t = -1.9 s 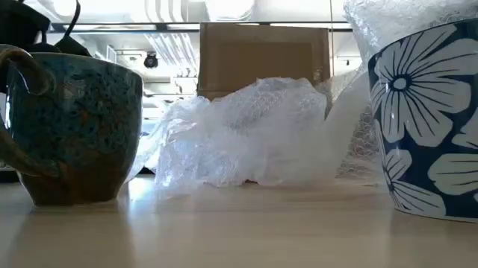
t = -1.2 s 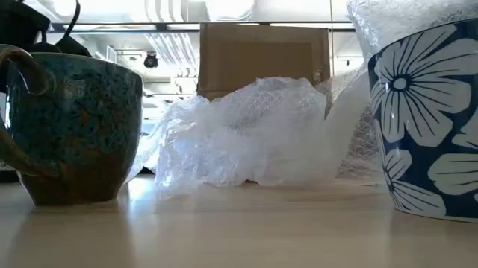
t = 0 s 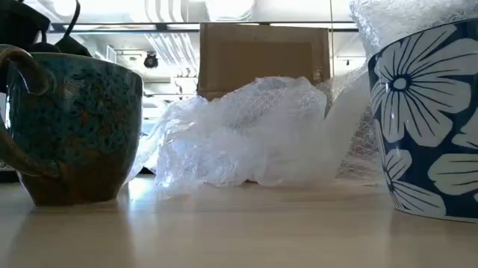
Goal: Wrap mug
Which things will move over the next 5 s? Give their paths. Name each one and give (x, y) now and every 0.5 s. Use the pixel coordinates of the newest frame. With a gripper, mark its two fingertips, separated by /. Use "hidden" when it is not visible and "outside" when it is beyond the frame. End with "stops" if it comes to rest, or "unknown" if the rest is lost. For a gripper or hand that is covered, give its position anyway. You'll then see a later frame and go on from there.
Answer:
teal speckled mug: (69, 128) (69, 128) (69, 128) (69, 128) (69, 128) (69, 128) (69, 128) (90, 123) (72, 130) (43, 139) (19, 147)
large bubble wrap sheet: (213, 141) (213, 141) (213, 141) (213, 141) (213, 141) (213, 141) (213, 141) (210, 135) (194, 131) (176, 126) (161, 125)
left gripper: (105, 100)/(101, 100) (105, 100)/(101, 100) (105, 100)/(101, 100) (119, 72)/(115, 74) (134, 44)/(128, 47) (166, 28)/(122, 47) (195, 92)/(186, 61) (167, 120)/(162, 111) (154, 115)/(153, 110) (146, 102)/(148, 97) (139, 97)/(144, 91)

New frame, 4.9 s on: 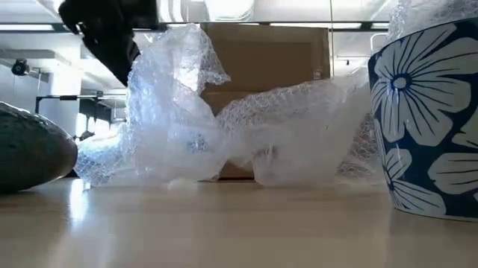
large bubble wrap sheet: (161, 123) (160, 133) (159, 142) (159, 141) (160, 139) (161, 137) (160, 141) (158, 149) (163, 149) (173, 161) (191, 159)
crumpled bubble wrap sheet: (345, 116) (344, 117) (342, 117) (336, 126) (349, 124) (357, 126) (356, 128) (358, 127) (358, 127) (358, 127) (366, 128)
left gripper: (139, 92)/(143, 86) (141, 115)/(145, 110) (143, 138)/(146, 134) (154, 130)/(157, 126) (158, 122)/(162, 119) (152, 114)/(156, 110) (133, 123)/(137, 119) (108, 147)/(113, 144) (133, 130)/(137, 127) (146, 137)/(151, 136) (139, 149)/(145, 147)
right gripper: outside outside (334, 52)/(360, 76) (326, 106)/(340, 113) (346, 100)/(354, 101) (288, 36)/(315, 57) (248, 60)/(275, 81) (263, 148)/(267, 145) (157, 34)/(219, 47) (233, 147)/(240, 146) (254, 156)/(263, 156)

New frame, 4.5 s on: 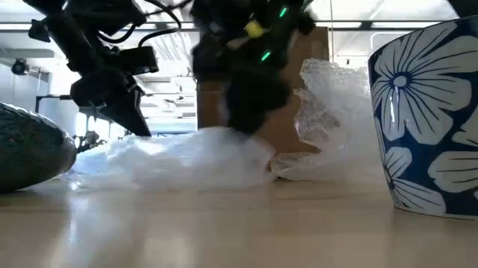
large bubble wrap sheet: (173, 161) (191, 159) (210, 157) (228, 155) (232, 156) (235, 157) (237, 158) (235, 158) (233, 158) (224, 162) (215, 165)
crumpled bubble wrap sheet: (358, 127) (366, 128) (373, 129) (381, 130) (385, 136) (390, 141) (393, 145) (396, 146) (396, 146) hidden hidden
left gripper: (146, 137)/(151, 136) (139, 149)/(145, 147) (132, 161)/(138, 159) (125, 173)/(132, 171) (125, 170)/(134, 166) (125, 166)/(136, 160) (124, 149)/(137, 138) (117, 132)/(131, 111) (90, 184)/(97, 152) (55, 190)/(60, 166) (21, 196)/(22, 181)
right gripper: (233, 147)/(240, 146) (254, 156)/(263, 156) (276, 164)/(285, 167) (297, 173)/(308, 177) (303, 165)/(313, 168) (309, 157)/(318, 158) (320, 153)/(329, 153) (329, 149)/(338, 149) (302, 138)/(311, 138) (313, 150)/(322, 150) (324, 162)/(333, 162)

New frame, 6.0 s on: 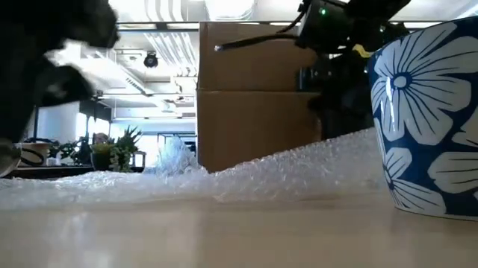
teal speckled mug: (1, 149) (1, 149) (1, 149) (1, 149) (10, 148) (27, 145) (46, 145) (58, 145) (57, 102) (127, 102) (216, 116)
large bubble wrap sheet: (215, 177) (215, 177) (215, 177) (215, 177) (215, 177) (215, 177) (215, 177) (215, 177) (231, 181) (238, 182) (241, 182)
left gripper: (6, 155)/(19, 141) (96, 96)/(82, 88) (72, 71)/(34, 59) outside outside (16, 123)/(22, 106) (28, 124)/(33, 110) (48, 126)/(52, 113) (57, 85)/(50, 87) (126, 86)/(117, 91) (211, 100)/(201, 105)
right gripper: (336, 168)/(345, 168) (335, 167)/(344, 167) (337, 168)/(346, 168) (339, 170)/(348, 170) (338, 169)/(347, 169) (335, 168)/(344, 168) (333, 167)/(342, 167) (333, 167)/(342, 167) (313, 160)/(322, 159) (338, 149)/(348, 148) (377, 137)/(387, 137)

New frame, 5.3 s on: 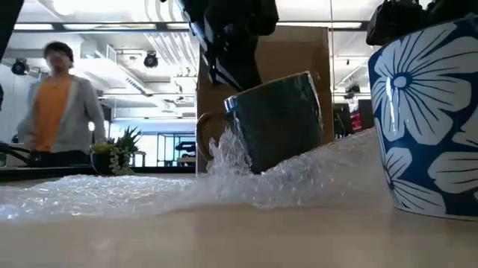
teal speckled mug: (269, 124) (279, 126) (284, 128) (252, 127) (187, 124) stops
large bubble wrap sheet: (243, 182) (243, 182) (240, 181) (223, 176) (202, 173) (202, 173) (202, 173) (202, 173) (202, 168) (208, 150) (226, 150)
left gripper: (261, 108)/(252, 113) (212, 134)/(207, 127) (154, 162)/(155, 147) (61, 187)/(76, 180) (14, 159)/(21, 151) (76, 115)/(83, 93) (110, 132)/(116, 119) (128, 152)/(132, 147) (130, 152)/(135, 147) (131, 151)/(135, 146) (131, 146)/(136, 141)
right gripper: (400, 130)/(411, 130) (402, 128)/(413, 128) (402, 126)/(413, 126) (396, 122)/(407, 122) (397, 125)/(409, 124) (405, 154)/(417, 151) (372, 147)/(384, 144) (363, 145)/(375, 142) (390, 144)/(397, 143) (338, 76)/(347, 80) (288, 57)/(304, 72)

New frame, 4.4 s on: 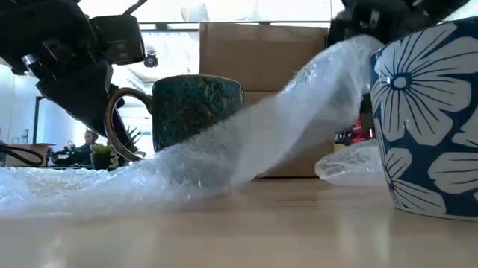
large bubble wrap sheet: (203, 150) (228, 149) (221, 155) (214, 162) (209, 167) (209, 167) (208, 160) (206, 145) (187, 144) (180, 147) (179, 150)
left gripper: (131, 152)/(135, 147) (131, 147)/(136, 142) (133, 142)/(138, 138) (136, 138)/(140, 134) (138, 135)/(142, 130) (139, 134)/(143, 129) (140, 132)/(145, 127) (141, 129)/(146, 125) (142, 126)/(148, 121) (143, 69)/(107, 74) (174, 57)/(126, 66)
right gripper: (351, 80)/(358, 82) (288, 58)/(302, 74) (289, 52)/(308, 62) (291, 45)/(314, 50) (299, 46)/(325, 47) (330, 76)/(360, 83) (331, 83)/(357, 91) (289, 55)/(298, 59) (226, 43)/(230, 47) (197, 72)/(202, 75) (194, 80)/(200, 83)

